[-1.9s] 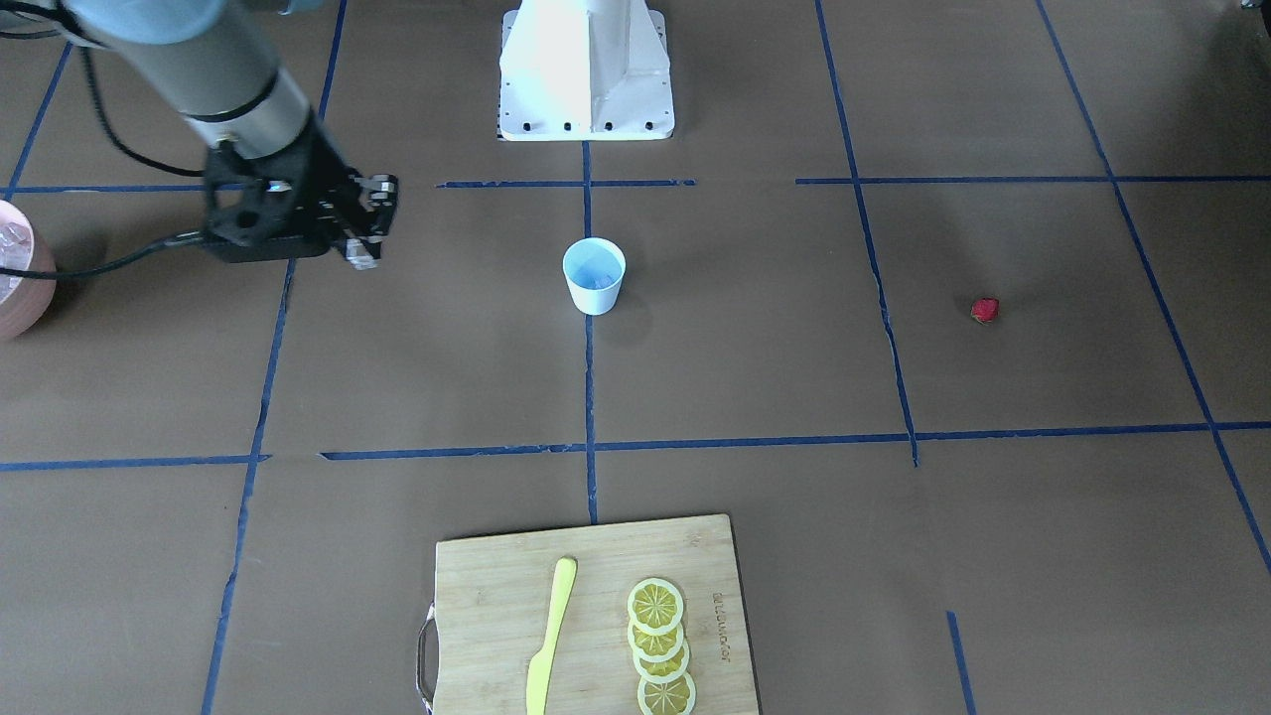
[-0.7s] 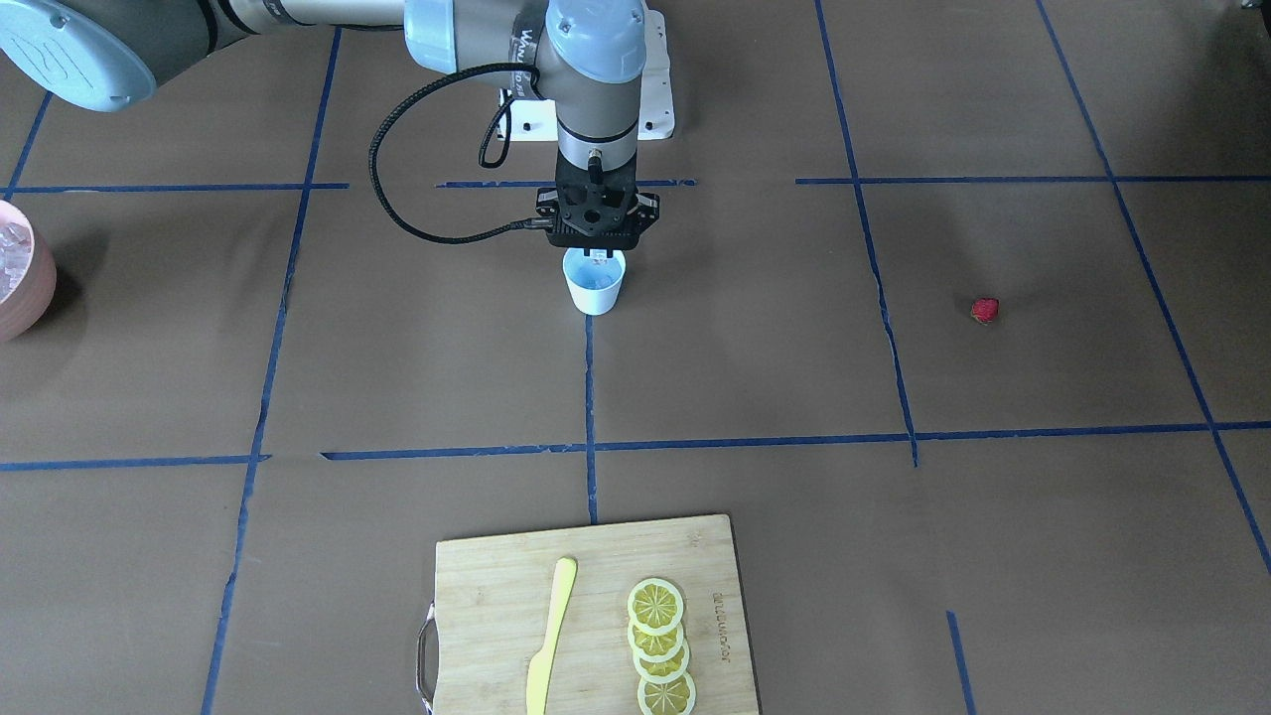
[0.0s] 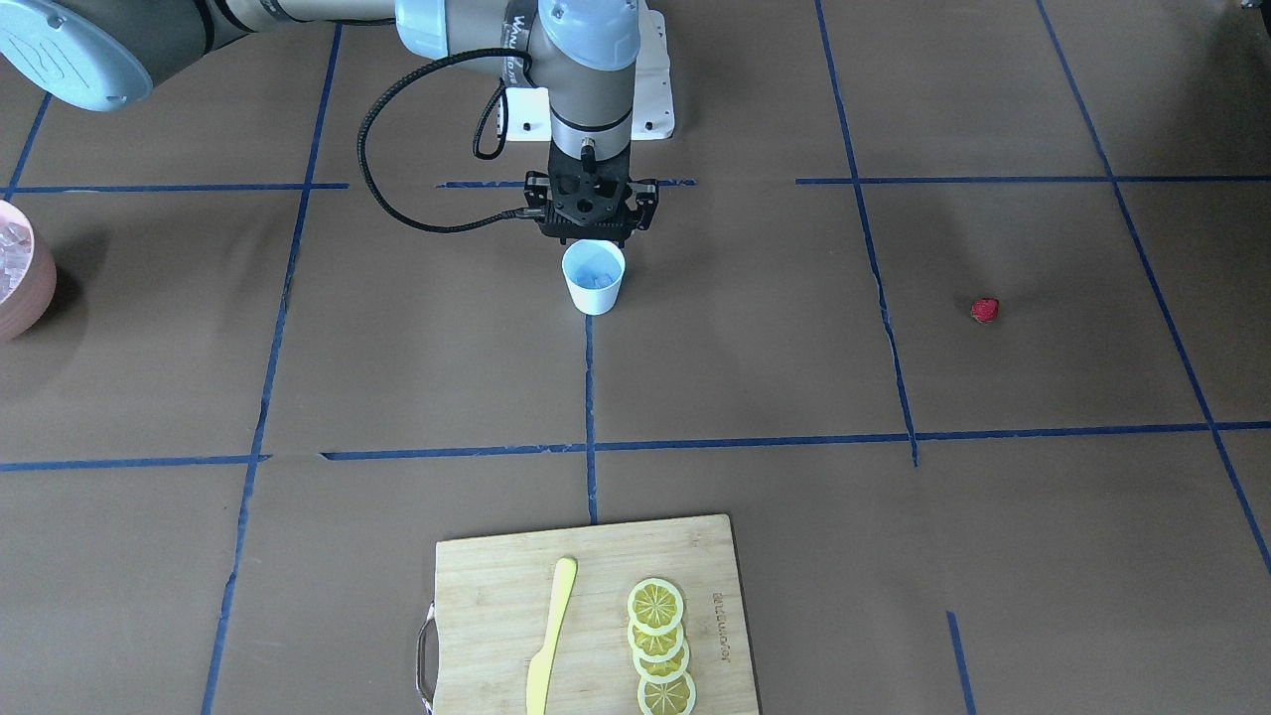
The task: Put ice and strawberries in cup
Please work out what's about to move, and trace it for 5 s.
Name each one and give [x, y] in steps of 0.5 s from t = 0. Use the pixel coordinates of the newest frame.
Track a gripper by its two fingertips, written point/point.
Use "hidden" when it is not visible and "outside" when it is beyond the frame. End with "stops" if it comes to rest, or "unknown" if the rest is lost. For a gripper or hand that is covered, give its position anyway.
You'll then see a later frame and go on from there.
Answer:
robot's left gripper: outside outside/[1255, 279] [1211, 307]/[1141, 301] [1098, 310]/[1035, 313] [1029, 307]/[968, 312] [1009, 304]/[951, 309] [1010, 302]/[955, 308] stops
robot's right gripper: [619, 246]/[570, 243] [568, 219]/[487, 215] [391, 225]/[299, 232] [252, 239]/[155, 251] [137, 241]/[39, 257] stops

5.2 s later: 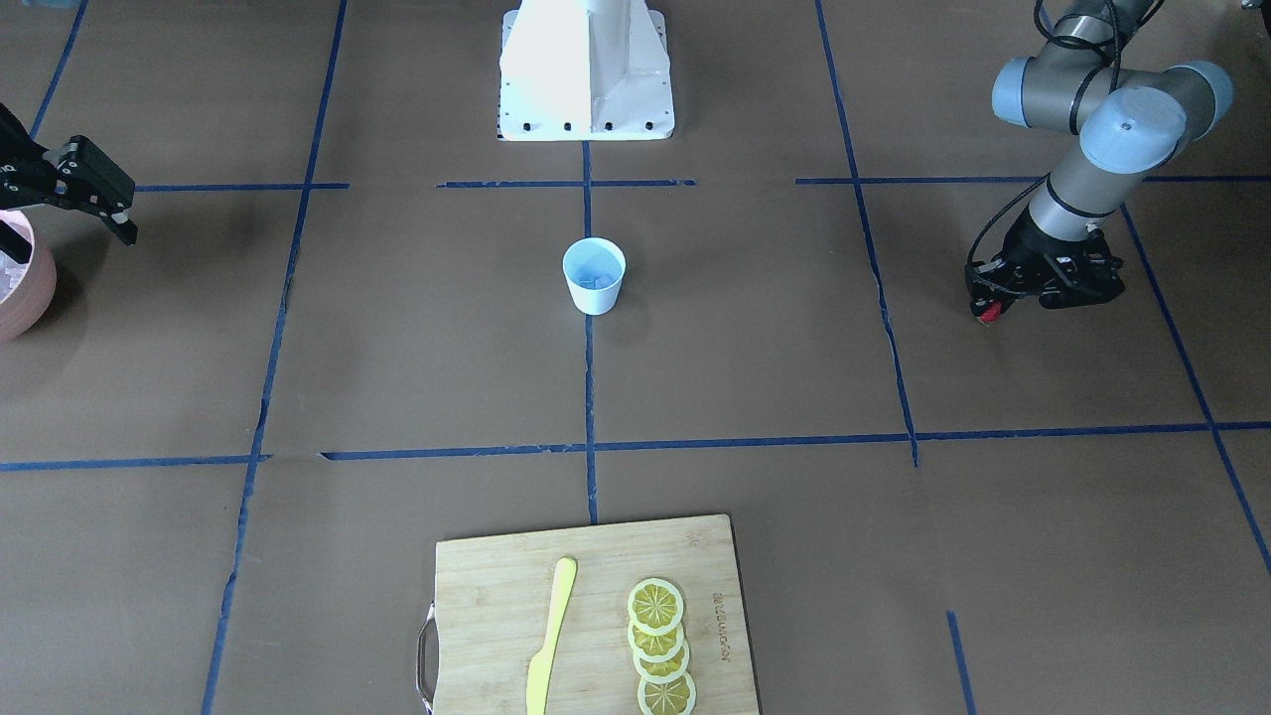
red strawberry: [987, 310] [904, 283] [820, 256] [737, 229] [656, 232] [623, 254] [597, 279] stops
robot's left gripper: [999, 309]/[973, 312] [1017, 301]/[996, 304] [931, 260]/[907, 266] [746, 228]/[723, 234] [649, 234]/[626, 238] [612, 251]/[589, 255] [620, 246]/[570, 253] [685, 233]/[611, 240] [854, 246]/[774, 249] [1050, 260]/[964, 261] [1251, 246]/[1160, 247]
robot's right gripper: [130, 239]/[32, 256] [130, 237]/[32, 253] [89, 234]/outside outside outside outside outside outside outside outside outside

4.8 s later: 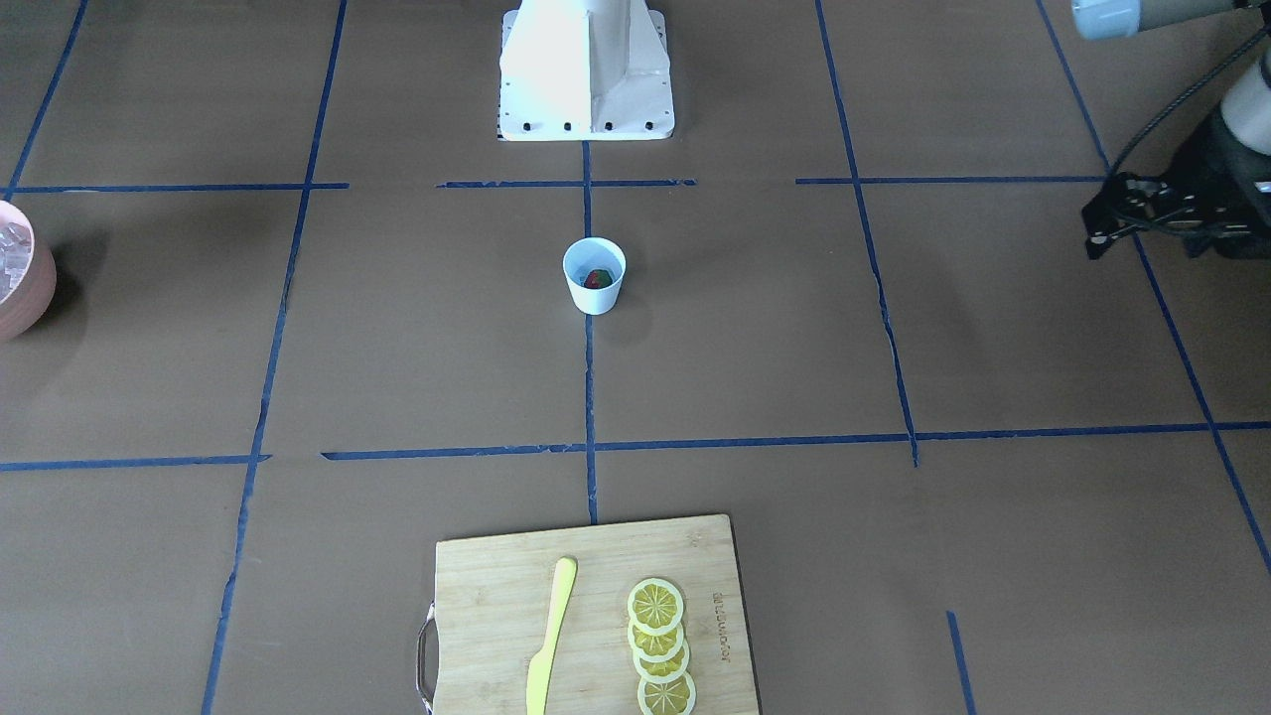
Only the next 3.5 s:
robot's left gripper: [1184, 252]/[1093, 253] outside/[1269, 256] outside outside outside outside stops

